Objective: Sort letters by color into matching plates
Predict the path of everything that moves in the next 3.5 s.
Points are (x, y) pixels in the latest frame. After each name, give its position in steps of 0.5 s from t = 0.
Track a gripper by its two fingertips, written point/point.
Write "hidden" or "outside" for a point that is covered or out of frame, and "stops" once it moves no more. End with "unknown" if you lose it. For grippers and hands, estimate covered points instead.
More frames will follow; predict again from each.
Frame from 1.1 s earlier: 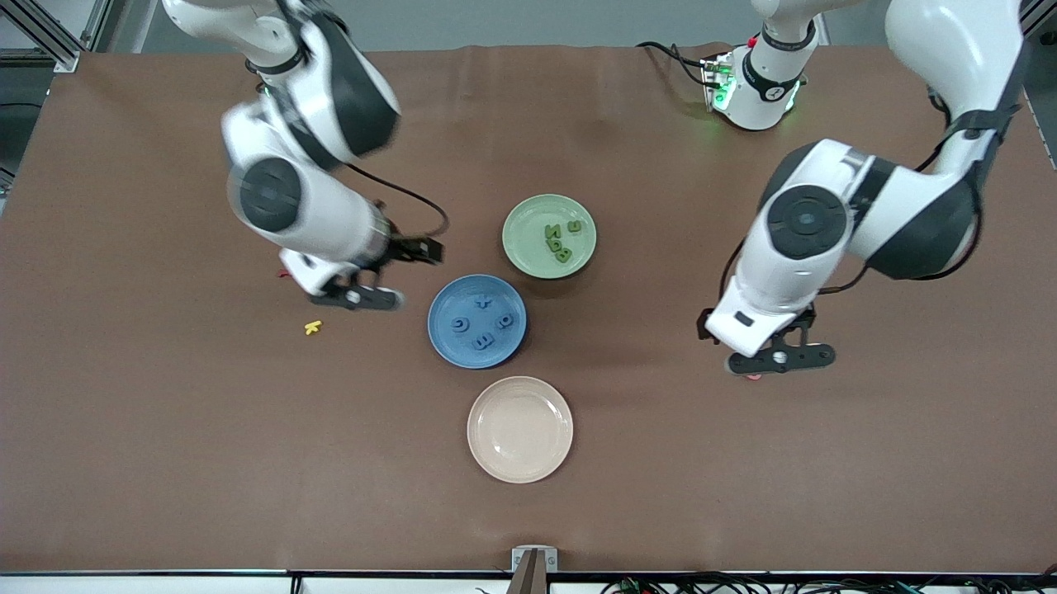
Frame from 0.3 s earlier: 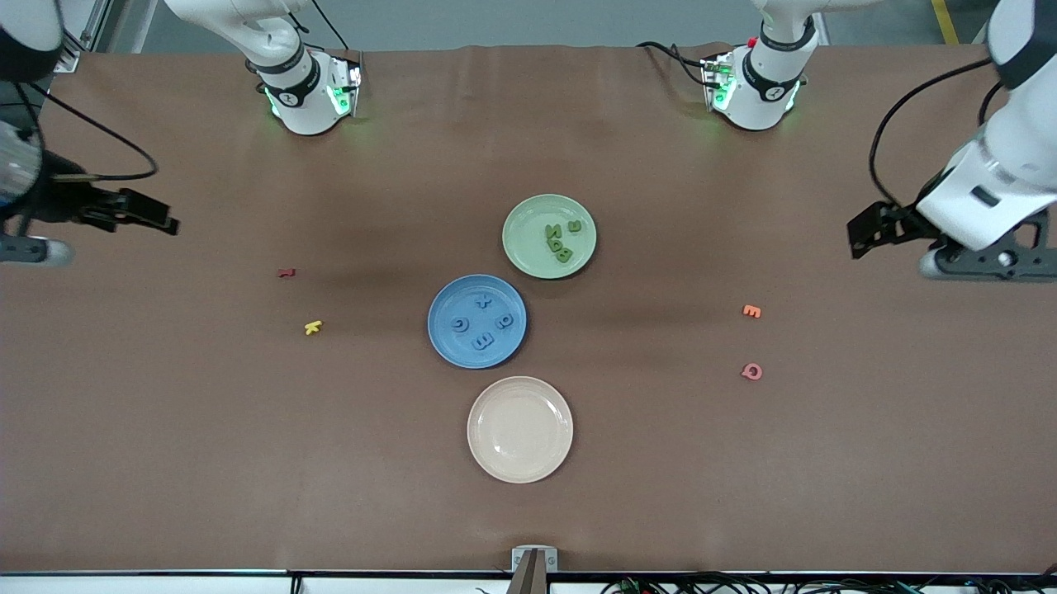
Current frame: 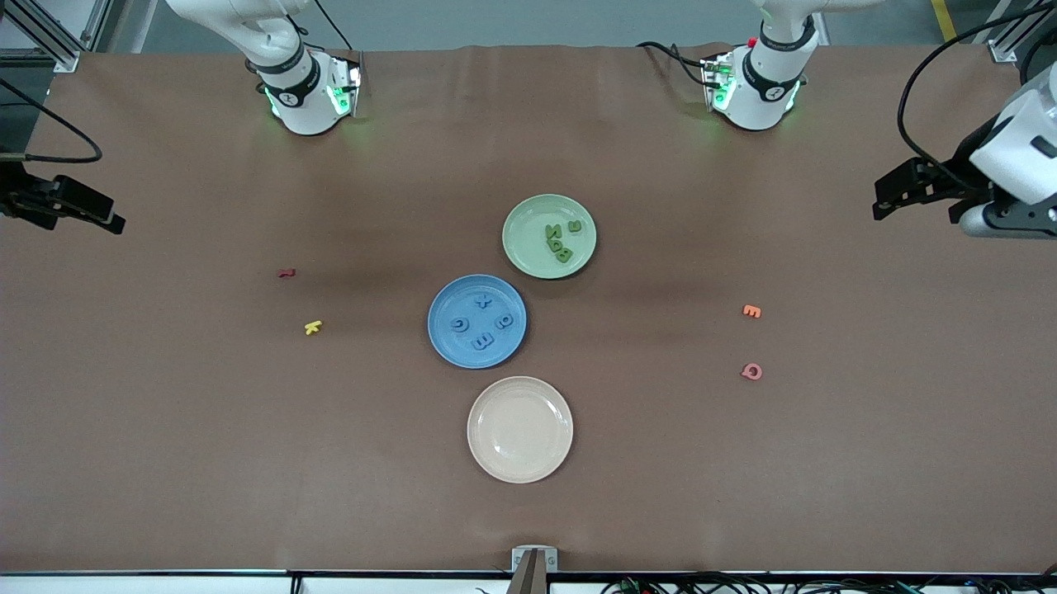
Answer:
robot's left gripper: (875, 217)/(945, 220) (873, 193)/(941, 196) (867, 196)/(937, 200) (853, 210)/(923, 216) (852, 210)/(921, 216) (850, 211)/(918, 216) (851, 211)/(920, 216) (869, 213)/(940, 217)
robot's right gripper: (62, 225)/(123, 228) (36, 223)/(101, 226) (25, 227)/(91, 231) stops

